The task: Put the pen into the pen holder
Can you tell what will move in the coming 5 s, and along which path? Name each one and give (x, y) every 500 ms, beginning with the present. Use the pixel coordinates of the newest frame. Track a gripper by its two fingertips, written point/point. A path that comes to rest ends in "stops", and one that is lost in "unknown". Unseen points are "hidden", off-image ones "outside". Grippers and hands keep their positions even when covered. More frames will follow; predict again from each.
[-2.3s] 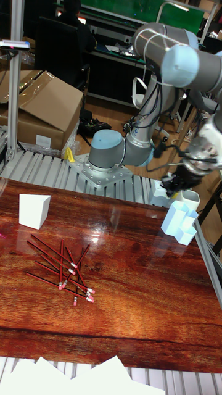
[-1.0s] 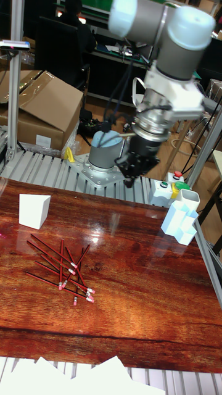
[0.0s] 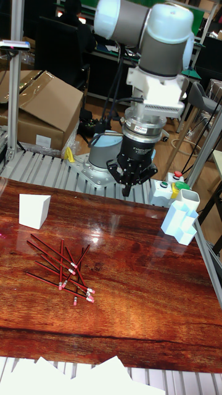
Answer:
black two-finger gripper: (124, 195)/(127, 196) (112, 201)/(116, 202) (106, 203)/(110, 204) (102, 203)/(106, 204) (98, 204)/(102, 204) (93, 201)/(96, 202) (87, 204)/(90, 205) (81, 204)/(98, 202) (76, 203)/(106, 200) (76, 204)/(105, 200) (76, 204)/(103, 201)

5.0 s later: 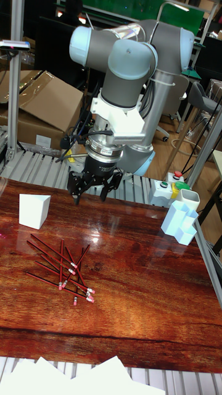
black two-finger gripper: (76, 204)/(103, 201) (77, 205)/(103, 201) (78, 206)/(104, 202) (81, 208)/(105, 204) (83, 210)/(107, 205) (74, 221)/(97, 215) (63, 233)/(85, 227) (53, 246)/(73, 238) (51, 249)/(69, 240) (53, 250)/(68, 241) (55, 251)/(68, 242)

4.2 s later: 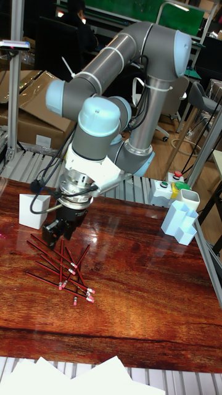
black two-finger gripper: (52, 250)/(68, 240) (54, 250)/(68, 241) (56, 251)/(68, 243) (56, 251)/(67, 244) (52, 250)/(62, 244) (50, 249)/(59, 242) (47, 248)/(56, 241) (44, 246)/(53, 239) (41, 244)/(51, 237) (44, 250)/(53, 243) (48, 256)/(56, 248)

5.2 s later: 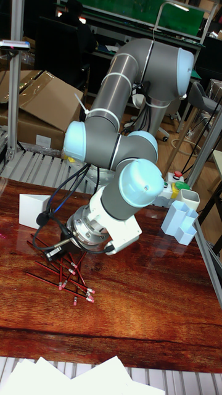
red pencil with pink eraser: (51, 257) (51, 258) (50, 258) (50, 258) (49, 258) (48, 257) (48, 250) (53, 232) (58, 214) (63, 197) (68, 184)
black two-finger gripper: (49, 258)/(57, 250) (49, 259)/(57, 252) (50, 261)/(57, 253) (51, 261)/(56, 255) (52, 262)/(55, 258) (52, 262)/(54, 259) (52, 256)/(54, 253) (56, 237)/(59, 235) (61, 219)/(64, 216) (66, 202)/(69, 200) (70, 188)/(74, 186)

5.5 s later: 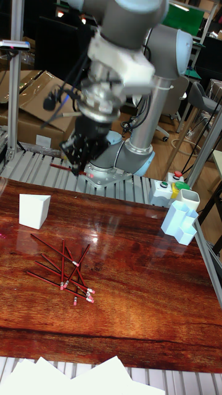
red pencil with pink eraser: (72, 170) (67, 166) (63, 162) (51, 161) (46, 161) (47, 160) (48, 160) (46, 161) (43, 164) (39, 167) (36, 171)
black two-finger gripper: (75, 174)/(79, 172) (70, 169)/(75, 167) (65, 164)/(71, 162) (54, 162)/(60, 160) (49, 161)/(54, 159) (49, 160)/(54, 158) (48, 159)/(53, 157) (46, 160)/(52, 158) (42, 163)/(48, 161) (38, 166)/(43, 164) (34, 169)/(40, 168)

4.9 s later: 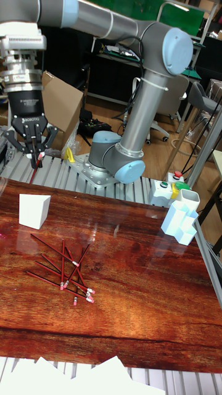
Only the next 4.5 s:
red pencil with pink eraser: (36, 170) (35, 175) (33, 180) (33, 181) (35, 177) (34, 175) (33, 175) (32, 178) (30, 182) (29, 183)
black two-finger gripper: (34, 168)/(40, 167) (33, 174)/(39, 173) (32, 179)/(37, 177) (31, 179)/(37, 178) (33, 176)/(39, 175) (33, 173)/(39, 172) (31, 172)/(38, 172) (30, 176)/(37, 175) (29, 179)/(35, 179) (27, 181)/(33, 180)

